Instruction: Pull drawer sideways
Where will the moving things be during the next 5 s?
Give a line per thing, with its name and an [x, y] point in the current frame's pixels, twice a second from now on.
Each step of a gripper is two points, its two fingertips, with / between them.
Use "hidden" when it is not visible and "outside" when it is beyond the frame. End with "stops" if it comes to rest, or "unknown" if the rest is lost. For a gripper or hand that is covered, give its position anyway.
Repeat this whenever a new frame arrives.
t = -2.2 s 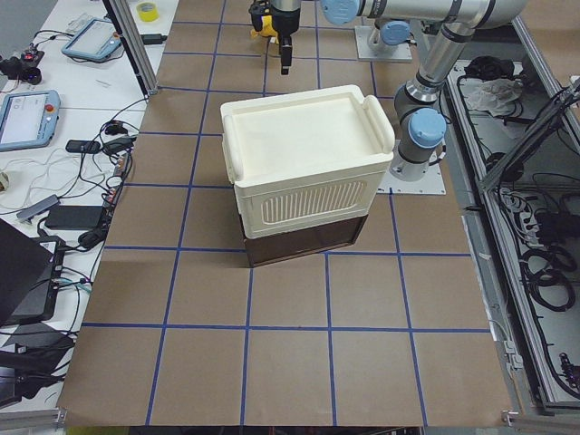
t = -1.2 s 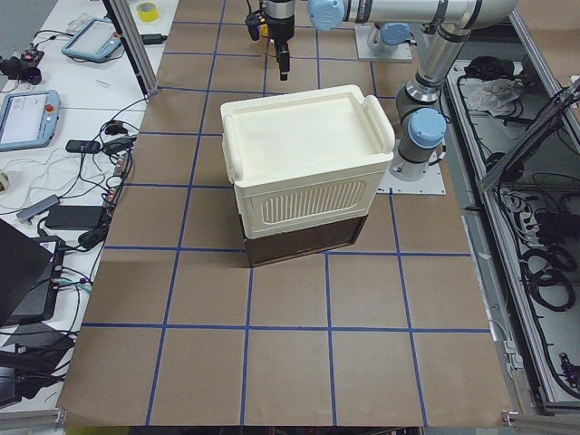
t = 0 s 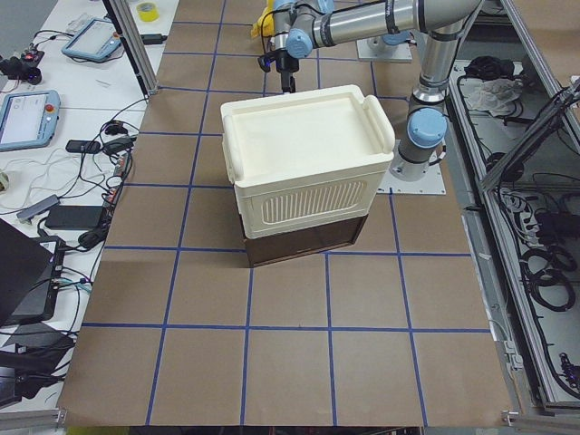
black robot gripper: [289, 98]/[289, 93] [285, 111]/[285, 106] [281, 121]/[281, 117] [276, 129]/[276, 124] [273, 135]/[273, 131] [272, 140]/[272, 135] [273, 142]/[273, 138] [275, 145]/[275, 141] [275, 147]/[275, 143] stops

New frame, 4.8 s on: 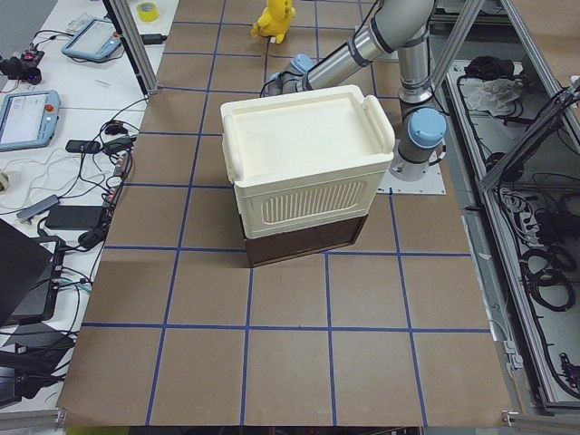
black robot gripper: [276, 150]/[276, 147] [276, 150]/[276, 147] [276, 150]/[276, 147] [276, 150]/[276, 147] [276, 148]/[276, 145] [276, 146]/[276, 143] [275, 144]/[275, 141] [274, 141]/[274, 139] [273, 136]/[273, 133] [273, 132]/[273, 129] [273, 128]/[273, 124]

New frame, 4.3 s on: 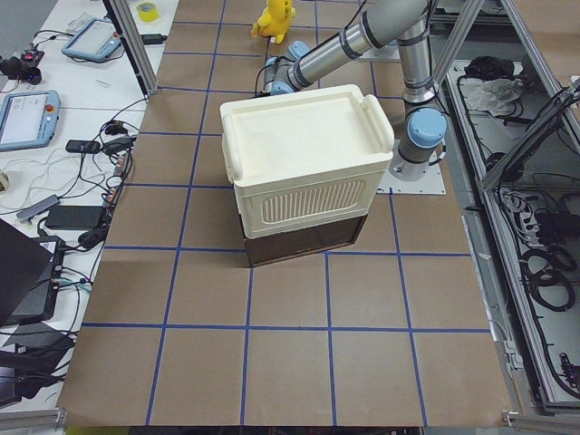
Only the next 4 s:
black robot gripper: [273, 133]/[273, 130] [273, 130]/[273, 126] [273, 126]/[273, 122] [273, 117]/[273, 112] [275, 89]/[275, 85] [277, 62]/[278, 57] [276, 56]/[277, 51] stops

